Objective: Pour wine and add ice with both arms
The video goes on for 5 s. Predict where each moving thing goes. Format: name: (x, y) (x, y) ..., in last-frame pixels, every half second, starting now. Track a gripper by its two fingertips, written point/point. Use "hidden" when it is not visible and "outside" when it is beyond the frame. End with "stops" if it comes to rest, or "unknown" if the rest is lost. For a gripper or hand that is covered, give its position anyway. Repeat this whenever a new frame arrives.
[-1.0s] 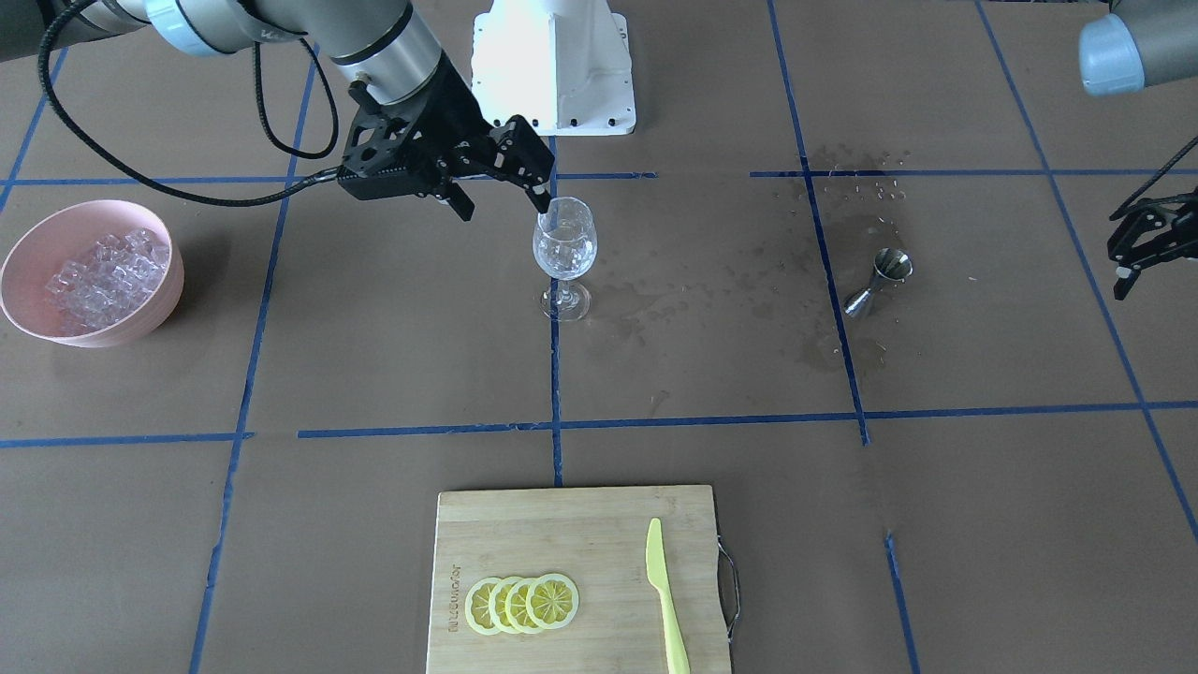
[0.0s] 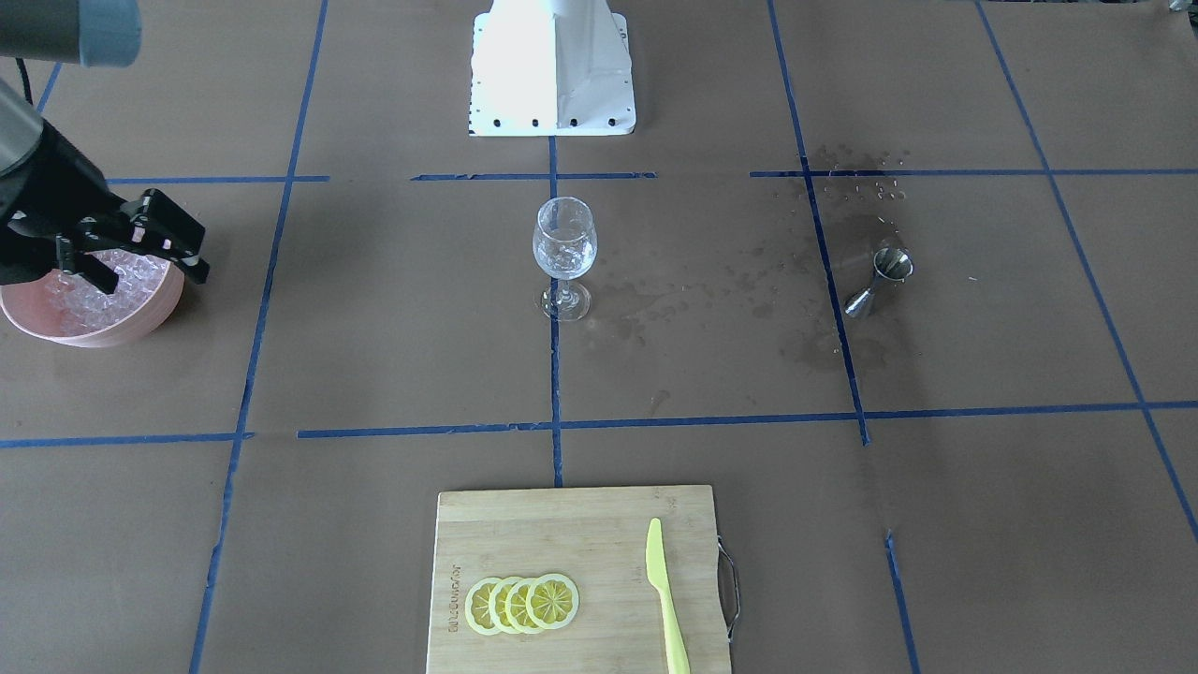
robot's right gripper: (209, 278)/(126, 287) outside outside outside outside stops

